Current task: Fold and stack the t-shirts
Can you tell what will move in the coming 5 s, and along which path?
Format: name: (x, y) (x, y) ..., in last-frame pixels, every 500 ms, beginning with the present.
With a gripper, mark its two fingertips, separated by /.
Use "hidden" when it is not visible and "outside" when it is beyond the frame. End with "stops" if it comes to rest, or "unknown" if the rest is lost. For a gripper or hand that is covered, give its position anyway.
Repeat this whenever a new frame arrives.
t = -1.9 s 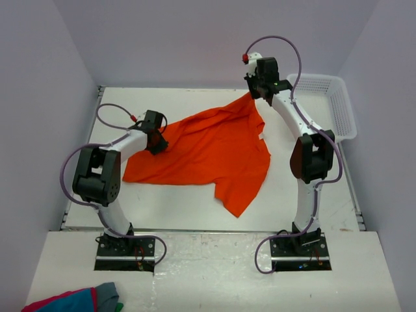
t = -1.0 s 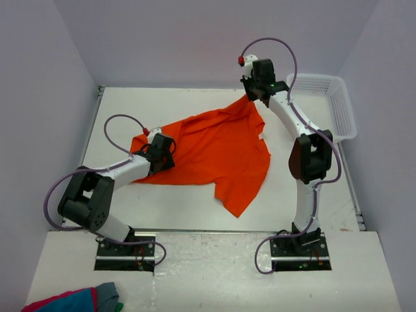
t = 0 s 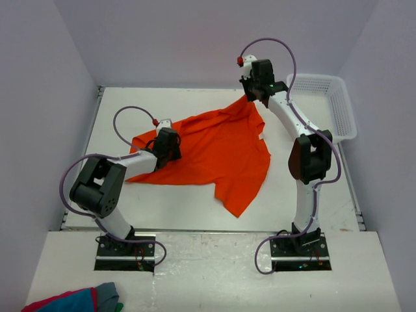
orange t-shirt: (212, 151) (212, 151) (212, 151) (209, 144) (197, 102) (208, 112) (206, 126) (216, 83) (237, 133) (214, 103) (218, 105)
robot's left gripper: (170, 154)/(178, 152) (172, 154)/(175, 153) (171, 151)/(171, 151) (148, 113)/(148, 113) (94, 61)/(94, 61) (31, 59)/(31, 59) (106, 51)/(106, 51) (81, 57)/(81, 57) (117, 44)/(117, 44) (115, 48)/(115, 48) (82, 51)/(82, 51)
robot's right gripper: (248, 93)/(248, 93) (248, 93)/(248, 93) (250, 93)/(250, 93) (265, 78)/(265, 78) (334, 30)/(334, 30) (389, 34)/(389, 34) (312, 28)/(312, 28) (370, 39)/(370, 39) (363, 34)/(363, 34) (311, 30)/(311, 30) (393, 44)/(393, 44)

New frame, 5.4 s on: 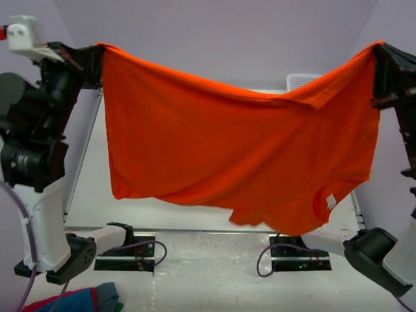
orange t-shirt: (240, 144) (228, 144) (217, 144) (217, 143) (217, 146) stops
robot's left gripper: (105, 44)/(105, 44) (155, 113)/(155, 113) (148, 113)/(148, 113) (146, 110)/(146, 110) (146, 118)/(146, 118) (144, 122)/(144, 122) (145, 129)/(145, 129) (139, 144)/(150, 139) (155, 102)/(155, 102) (171, 121)/(171, 121) (168, 122)/(168, 122)
robot's right gripper: (372, 36)/(372, 36) (262, 68)/(262, 68) (255, 87)/(255, 87) (261, 90)/(261, 90) (267, 96)/(267, 96) (264, 114)/(264, 114) (266, 120)/(266, 120) (261, 137)/(271, 135) (257, 100)/(259, 100) (260, 104)/(273, 103) (259, 107)/(267, 107)

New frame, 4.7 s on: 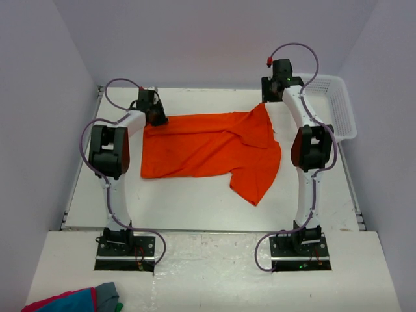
robot's left gripper: (168, 121)/(168, 121) (168, 123)/(168, 123) (167, 126)/(167, 126) (165, 125)/(165, 125) (164, 125)/(164, 125) (163, 128)/(164, 127) (164, 131)/(165, 130) stops
robot's right gripper: (264, 100)/(273, 100) (258, 110)/(264, 110) (264, 109)/(264, 109) (268, 119)/(268, 119) (266, 122)/(275, 122) (261, 109)/(274, 109) (242, 127)/(252, 126) (238, 136)/(247, 134) (236, 138)/(245, 136) (239, 137)/(243, 137) (240, 133)/(240, 133)

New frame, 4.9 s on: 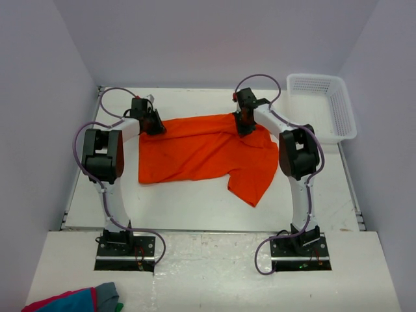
robot's left gripper: (165, 131)/(167, 130) (160, 130)/(166, 128) (190, 132)/(195, 131) (210, 138)/(214, 138) (209, 130)/(213, 130) (191, 123)/(196, 122) (186, 122)/(191, 121) (185, 123)/(190, 121) (184, 126)/(189, 124) stops
robot's right gripper: (241, 136)/(241, 136) (240, 129)/(240, 129) (237, 115)/(238, 115) (241, 129)/(246, 129) (247, 133)/(253, 133) (243, 139)/(249, 138) (244, 141)/(248, 141) (246, 145)/(249, 145) (245, 145)/(248, 145) (242, 144)/(246, 144) (242, 145)/(244, 145)

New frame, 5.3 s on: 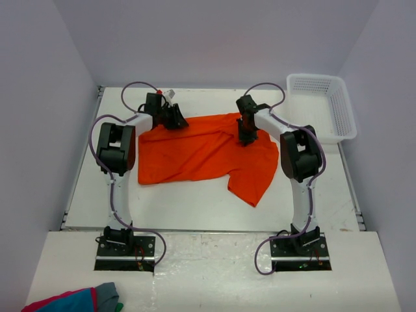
robot's left gripper: (184, 127)/(189, 125) (184, 125)/(187, 124) (184, 124)/(184, 124) (184, 124)/(184, 124) (184, 124)/(184, 124) (184, 124)/(184, 124) (182, 124)/(183, 124) (180, 125)/(181, 125) stops
robot's right gripper: (243, 145)/(244, 145) (244, 145)/(245, 145) (249, 143)/(249, 143) (255, 146)/(255, 146) (265, 146)/(265, 146) (266, 144)/(266, 144) (263, 145)/(271, 145) (248, 132)/(248, 132) (239, 141)/(239, 141) (236, 146)/(236, 146) (242, 132)/(246, 132)

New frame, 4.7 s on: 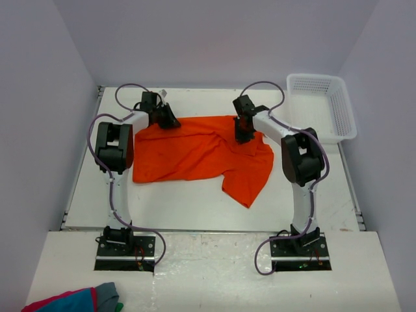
robot's left gripper: (180, 125)/(181, 125) (176, 130)/(177, 130) (167, 129)/(172, 128) (168, 142)/(173, 141) (169, 144)/(173, 143) (167, 149)/(171, 148) (148, 172)/(152, 170) (130, 181)/(135, 178) (133, 182)/(139, 179) (135, 188)/(141, 185) (136, 185)/(136, 185)
robot's right gripper: (239, 142)/(240, 142) (243, 132)/(251, 132) (244, 181)/(252, 181) (247, 203)/(256, 204) (247, 206)/(254, 207) (249, 205)/(249, 205) (247, 207)/(247, 207) (244, 207)/(244, 207) (244, 207)/(244, 207) (244, 207)/(244, 207) (248, 206)/(248, 206)

